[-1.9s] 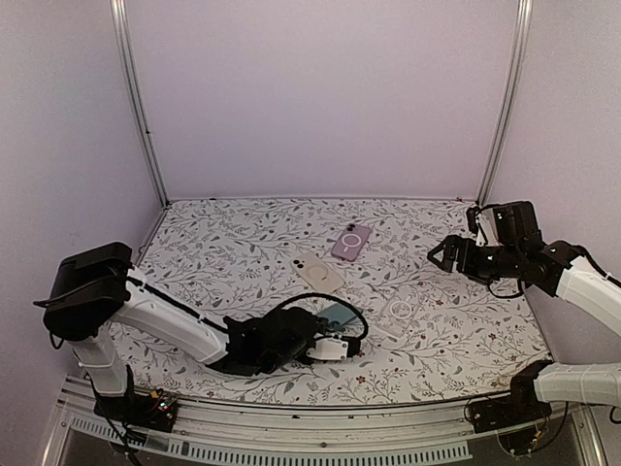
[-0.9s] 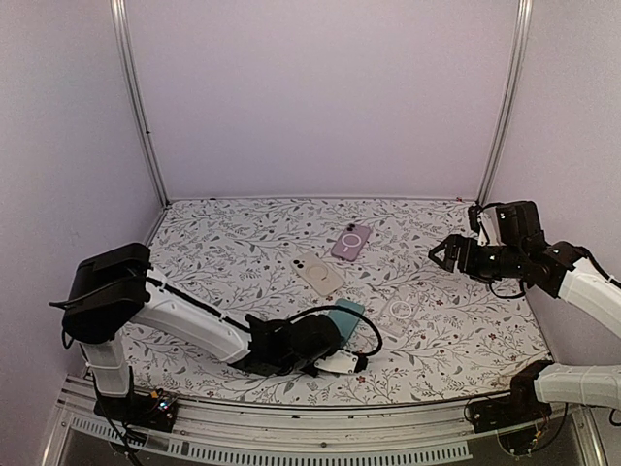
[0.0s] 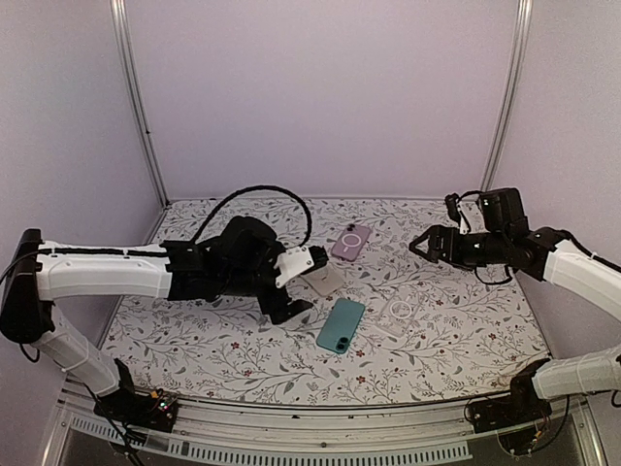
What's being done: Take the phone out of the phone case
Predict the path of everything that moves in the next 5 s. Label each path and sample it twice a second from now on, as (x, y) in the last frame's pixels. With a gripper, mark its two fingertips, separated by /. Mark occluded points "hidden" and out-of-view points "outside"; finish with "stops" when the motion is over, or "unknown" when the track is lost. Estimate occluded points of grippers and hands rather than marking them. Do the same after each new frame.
phone in beige case: (317, 273) (317, 273) (317, 273) (317, 273) (317, 273) (316, 273) (309, 275) (295, 268) (279, 246) stops
robot's left gripper: (294, 264)/(310, 305) (233, 239)/(262, 259) (208, 225)/(242, 241) (205, 225)/(239, 242) (205, 227)/(239, 243) (205, 226)/(240, 240) (219, 236)/(250, 239) (235, 255)/(252, 239) (244, 241)/(253, 221) (248, 234)/(253, 220) (253, 233)/(257, 224)
robot's right gripper: (410, 247)/(436, 255) (345, 248)/(375, 244) (317, 284)/(347, 270) (318, 295)/(348, 279) (320, 294)/(342, 281) (319, 295)/(341, 282) (317, 295)/(339, 283) (305, 290)/(326, 282) (293, 267)/(311, 263) stops

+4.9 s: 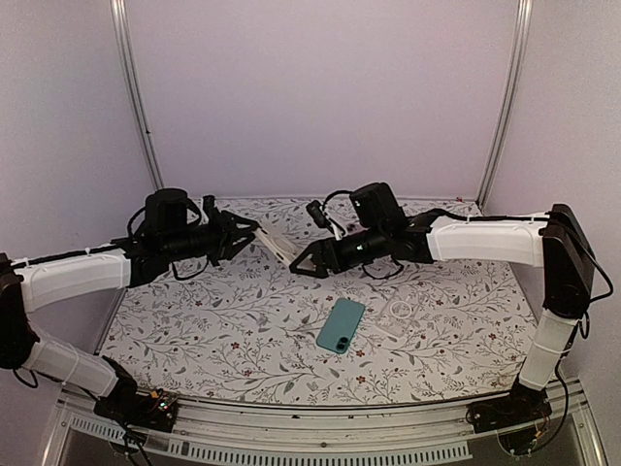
phone in beige case: (278, 249) (282, 246) (286, 243) (287, 247) (277, 236) (278, 234) (281, 235) (289, 246) (298, 252) stops
robot's left gripper: (253, 234)/(257, 224) (257, 230)/(259, 225) (260, 228)/(262, 225) (261, 224)/(263, 222) (258, 216)/(261, 217) (269, 222)/(272, 225) (271, 239)/(273, 244) (279, 250)/(281, 254) (294, 267)/(295, 272) (297, 267)/(297, 272) (301, 267)/(300, 292)
robot's right gripper: (292, 269)/(310, 264) (294, 269)/(312, 262) (296, 268)/(315, 260) (296, 244)/(321, 234) (324, 218)/(352, 219) (335, 211)/(362, 220) (339, 208)/(361, 226) (310, 233)/(325, 262) (303, 241)/(312, 261) (307, 251)/(311, 260) (310, 264)/(312, 266)

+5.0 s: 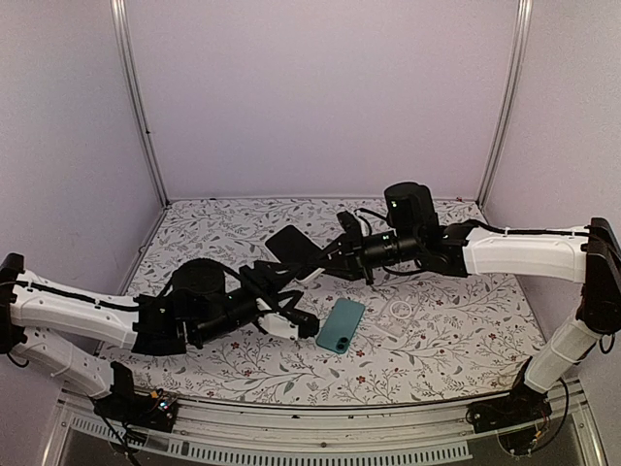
phone in beige case: (296, 254) (315, 224) (322, 233) (321, 247) (315, 255) (312, 256) (312, 257) (313, 258) (313, 260) (311, 264) (309, 266)
robot's left gripper: (301, 267)/(300, 292) (278, 230)/(300, 286) (247, 197)/(256, 228) (257, 224)/(243, 245) (264, 235)/(253, 250) (267, 242)/(258, 253) (265, 247)/(261, 251) (265, 250)/(260, 254) (265, 254)/(260, 259) (260, 263)/(255, 269) (260, 260)/(257, 265)
robot's right gripper: (310, 264)/(312, 266) (329, 245)/(330, 245) (352, 257)/(353, 256) (354, 271)/(352, 269) (347, 279)/(345, 276) (345, 281)/(343, 278) (344, 281)/(343, 279) (348, 280)/(345, 277) (348, 284)/(345, 282) (348, 292)/(345, 289) (347, 292)/(344, 290)

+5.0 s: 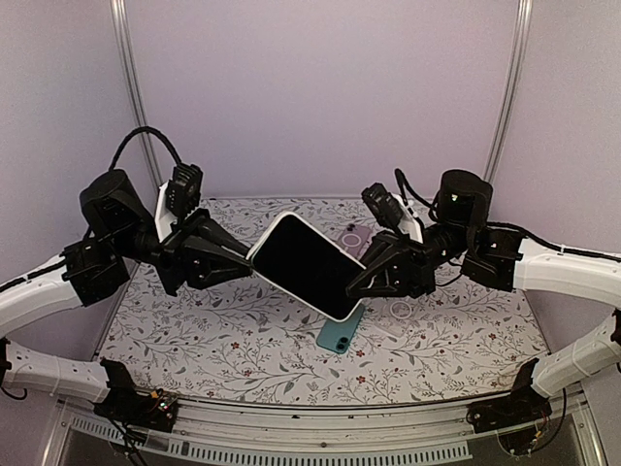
phone in beige case: (309, 266) (308, 262) (310, 261) (311, 256) (311, 253) (294, 251) (292, 211) (295, 172) (298, 162) (297, 158) (294, 157)
robot's left gripper: (260, 260)/(257, 266) (260, 255)/(258, 259) (263, 254)/(261, 258) (264, 247)/(263, 251) (264, 242)/(263, 245) (262, 236)/(262, 257) (240, 251)/(236, 275) (258, 247)/(258, 258) (264, 209)/(267, 214) (276, 196)/(279, 200) (284, 196)/(287, 198)
robot's right gripper: (347, 293)/(344, 290) (346, 290)/(343, 288) (349, 291)/(346, 288) (350, 289)/(347, 287) (350, 286)/(347, 284) (329, 281)/(327, 279) (314, 241)/(314, 239) (311, 192)/(312, 192) (308, 191)/(308, 192) (305, 188)/(304, 189) (301, 189)/(300, 190)

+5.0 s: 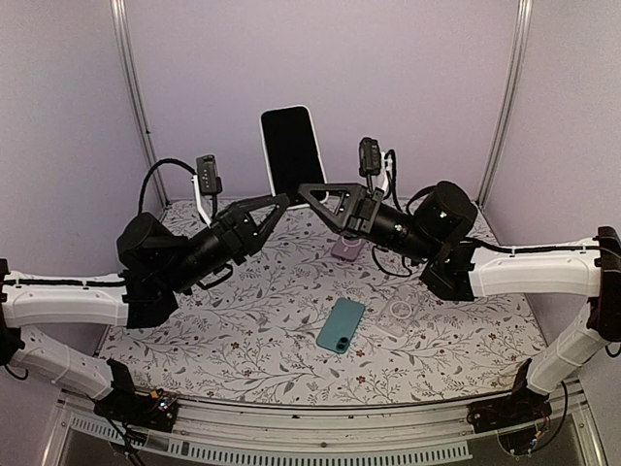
phone in beige case: (294, 157) (298, 156) (297, 165) (282, 201) (283, 232) (309, 260) (321, 269) stops
robot's left gripper: (285, 196)/(287, 198) (288, 195)/(289, 195) (290, 204)/(291, 205) (248, 231)/(250, 233) (247, 256)/(249, 259) (265, 282)/(265, 286) (275, 285)/(273, 289) stops
robot's right gripper: (301, 189)/(300, 191) (304, 191)/(303, 191) (308, 203)/(304, 202) (342, 227)/(349, 217) (351, 276)/(346, 249) (361, 286)/(345, 255) (385, 289)/(364, 262) (376, 276)/(365, 260) (373, 275)/(367, 265) (373, 274)/(365, 262) (369, 269)/(367, 265)

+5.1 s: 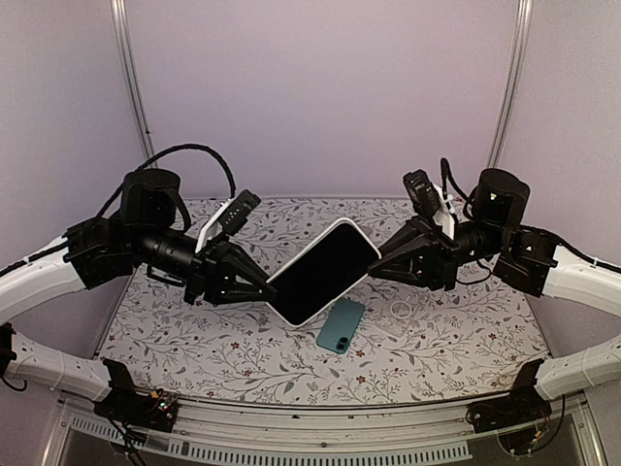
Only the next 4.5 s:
phone in beige case: (322, 272) (325, 277) (330, 279) (335, 281) (339, 282) (337, 276) (332, 267) (324, 263) (319, 261) (316, 259)
robot's left gripper: (275, 289)/(273, 292) (276, 295)/(273, 298) (280, 298)/(277, 300) (284, 298)/(281, 300) (286, 297)/(281, 299) (288, 296)/(284, 298) (291, 294)/(288, 297) (285, 292)/(283, 296) (281, 291)/(280, 295) (276, 288)/(276, 292)
robot's right gripper: (370, 271)/(366, 266) (375, 276)/(371, 272) (383, 279)/(378, 275) (391, 281)/(386, 276) (394, 283)/(388, 278) (387, 265)/(381, 261) (374, 252)/(371, 249) (362, 245)/(360, 244) (355, 244)/(354, 243) (350, 242)/(349, 242)

